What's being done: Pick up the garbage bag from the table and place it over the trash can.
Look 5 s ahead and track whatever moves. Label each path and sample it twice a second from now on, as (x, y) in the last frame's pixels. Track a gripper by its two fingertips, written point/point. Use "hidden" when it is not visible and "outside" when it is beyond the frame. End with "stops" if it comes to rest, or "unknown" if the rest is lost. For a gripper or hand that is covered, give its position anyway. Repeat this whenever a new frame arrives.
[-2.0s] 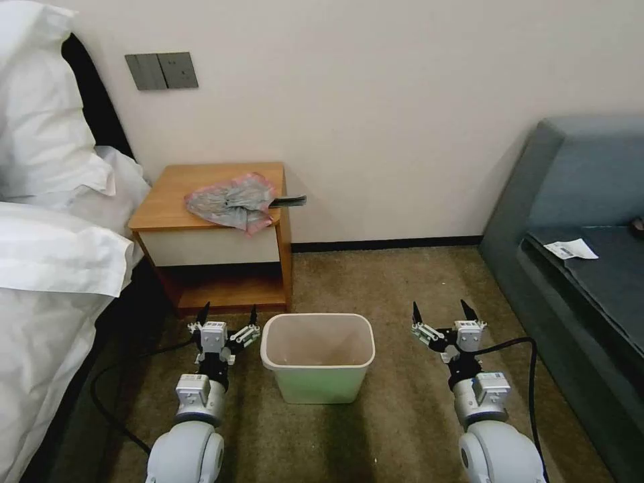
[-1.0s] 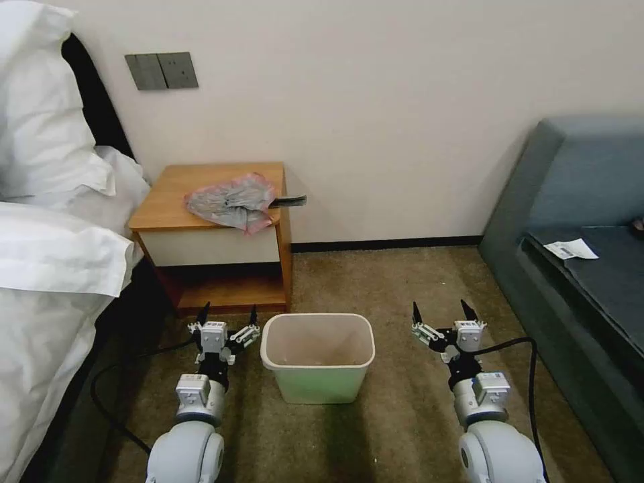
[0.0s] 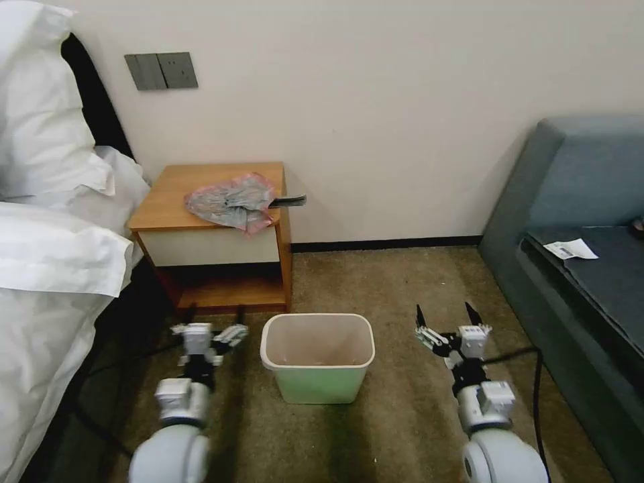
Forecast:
gray garbage bag with pink rim: (235, 202) (235, 202) (235, 202) (235, 202) (235, 202) (235, 202) (235, 201) (237, 220) (240, 244) (254, 329) (265, 341)
robot's left gripper: (197, 304)/(243, 304) (136, 304)/(189, 297) (134, 310)/(184, 298) (140, 317)/(190, 304) (147, 320)/(197, 307) (144, 322)/(194, 309) (141, 320)/(192, 307) (141, 319)/(193, 306) (156, 324)/(206, 313) stops
robot's right gripper: (466, 305)/(419, 307) (486, 311)/(431, 315) (452, 216)/(400, 235) (330, 189)/(315, 224) (299, 175)/(292, 210) (288, 182)/(284, 210) (287, 191)/(286, 200) (288, 189)/(288, 189) (296, 221)/(296, 221) (298, 294)/(298, 294) (326, 316)/(326, 316)

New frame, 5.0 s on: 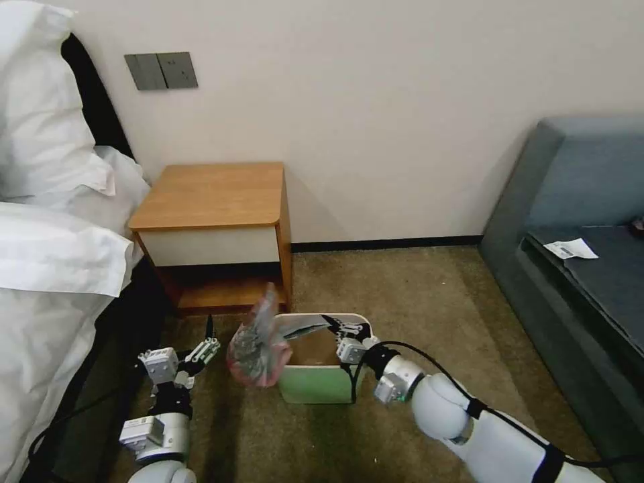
gray garbage bag with pink rim: (265, 341) (271, 343) (285, 342) (291, 342) (291, 342) (291, 342) (292, 341) (292, 342) (293, 343) stops
robot's left gripper: (160, 326)/(210, 315) (168, 324)/(217, 314) (176, 322)/(225, 314) (189, 316)/(236, 306) (245, 316)/(286, 310) (253, 346)/(289, 337) (248, 346)/(282, 333) (247, 341)/(279, 327) (247, 344)/(278, 330) (247, 346)/(279, 333) (251, 346)/(276, 335)
robot's right gripper: (326, 316)/(326, 316) (336, 321)/(331, 333) (361, 311)/(353, 349) (397, 286)/(381, 332) (407, 263)/(369, 294) (408, 276)/(368, 307) (407, 285)/(368, 317) (418, 290)/(377, 322) (419, 294)/(378, 326) (421, 295)/(380, 328) (423, 297)/(382, 329)

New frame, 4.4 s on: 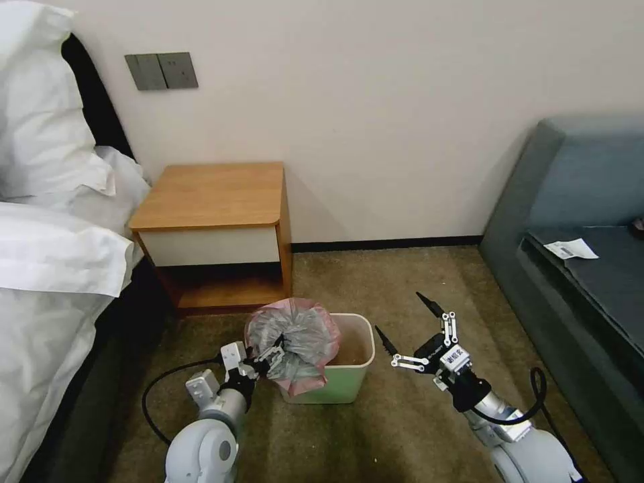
gray garbage bag with pink rim: (293, 343) (291, 347) (290, 350) (285, 353) (261, 334) (249, 317) (255, 316) stops
light green trash can: (318, 356) (316, 356) (314, 356) (309, 356) (285, 326) (273, 302) (279, 300) (289, 303) stops
robot's left gripper: (250, 348)/(281, 335) (250, 346)/(275, 335) (258, 346)/(275, 338) (261, 346)/(265, 344) (233, 330)/(237, 328) (210, 295)/(215, 293) (226, 294)/(231, 293) (230, 291)/(235, 291) (230, 292)/(234, 292) (229, 293)/(234, 292) (224, 295)/(229, 294)
robot's right gripper: (420, 295)/(379, 328) (423, 296)/(382, 328) (423, 299)/(383, 331) (424, 297)/(383, 330) (428, 275)/(380, 307) (379, 273)/(333, 290) (320, 316)/(280, 335) (322, 305)/(286, 311) (308, 310)/(277, 314) (297, 309)/(286, 311) (292, 312)/(291, 312)

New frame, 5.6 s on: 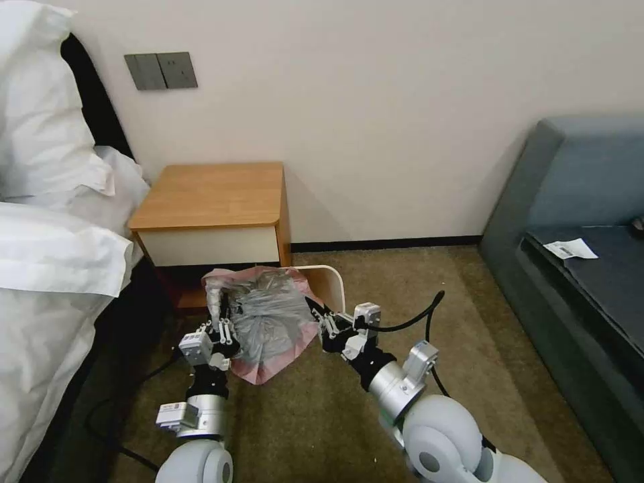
gray garbage bag with pink rim: (262, 319) (261, 301) (267, 303) (258, 298) (264, 311) (273, 314) (275, 314) (277, 314) (281, 316) (285, 317) (286, 319)
light green trash can: (278, 304) (263, 299) (262, 294) (249, 293) (257, 304) (265, 303) (268, 302) (272, 302) (277, 304) (279, 306) (280, 309)
robot's left gripper: (219, 296)/(224, 295) (201, 294)/(206, 293) (200, 293)/(205, 291) (187, 295)/(192, 293) (195, 297)/(200, 296) (203, 292)/(208, 291) (208, 291)/(213, 290) (210, 290)/(215, 290) (215, 290)/(220, 290) stops
robot's right gripper: (309, 299)/(309, 299) (330, 285)/(330, 285) (344, 286)/(343, 287) (361, 283)/(347, 289) (352, 248)/(317, 280) (303, 245)/(275, 289) (293, 262)/(276, 291) (293, 283)/(291, 287) (294, 277)/(294, 277) (301, 256)/(301, 256) (309, 265)/(303, 283)

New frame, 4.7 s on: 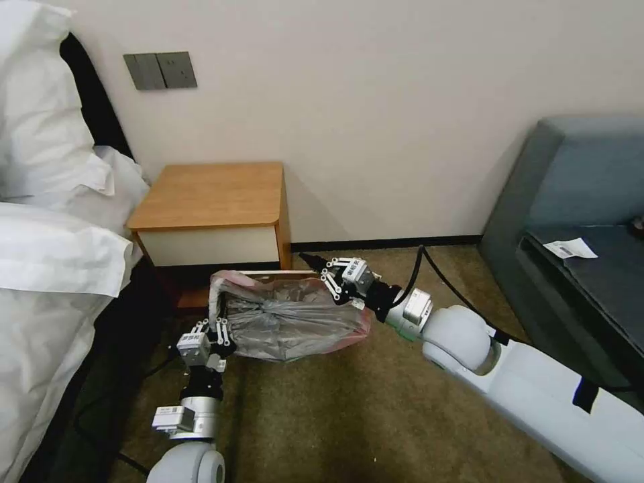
gray garbage bag with pink rim: (287, 317) (285, 321) (286, 322) (287, 323) (289, 323) (293, 324) (293, 317) (279, 298) (271, 298) (265, 292) (259, 286)
light green trash can: (280, 307) (280, 310) (281, 312) (282, 312) (284, 312) (287, 313) (286, 312) (272, 295) (266, 296) (261, 291) (257, 285)
robot's left gripper: (216, 293)/(222, 293) (218, 292)/(223, 292) (221, 293)/(226, 293) (221, 293)/(226, 293) (224, 293)/(229, 293) (225, 296)/(230, 296) (227, 296)/(232, 296) (206, 280)/(212, 279) (201, 286)/(206, 285) (192, 280)/(197, 279) (187, 275)/(192, 274)
robot's right gripper: (303, 255)/(302, 256) (307, 263)/(299, 293) (306, 266)/(294, 316) (297, 285)/(292, 307) (299, 294)/(298, 294) (300, 281)/(299, 281) (313, 263)/(313, 263) (335, 261)/(335, 262) (351, 237)/(343, 245) (351, 267)/(318, 268) (338, 274)/(298, 273)

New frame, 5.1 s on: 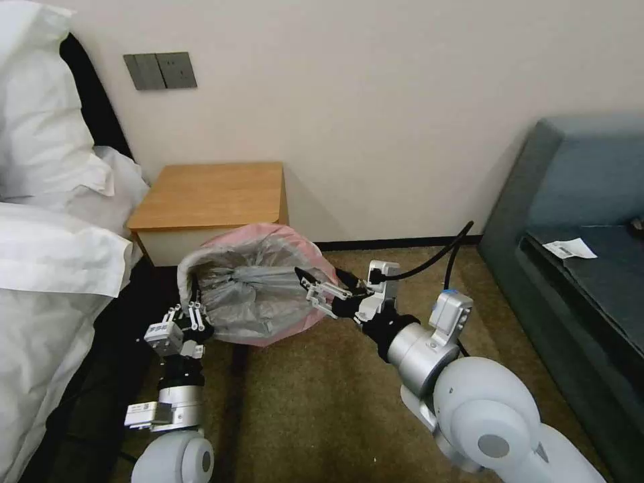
gray garbage bag with pink rim: (258, 285) (255, 284) (255, 281) (261, 274) (267, 267) (275, 264) (284, 264) (293, 265) (286, 263) (280, 269) (281, 273)
light green trash can: (256, 284) (256, 282) (256, 280) (258, 275) (261, 271) (268, 268) (280, 268) (291, 267) (285, 264) (275, 267) (275, 271)
robot's left gripper: (188, 276)/(193, 275) (187, 277)/(193, 275) (185, 275)/(190, 274) (178, 271)/(182, 269) (187, 275)/(190, 272) (215, 280)/(218, 277) (243, 288)/(246, 285) (226, 273)/(230, 269) (218, 273)/(222, 268) (213, 278)/(216, 275) (214, 285)/(217, 281)
robot's right gripper: (336, 270)/(299, 270) (316, 272)/(303, 273) (325, 261)/(325, 261) (342, 260)/(342, 260) (349, 253)/(349, 253) (355, 254)/(355, 254) (361, 245)/(361, 245) (371, 253)/(371, 253) (374, 248)/(373, 249) (378, 251)/(351, 264) (404, 244)/(354, 269)

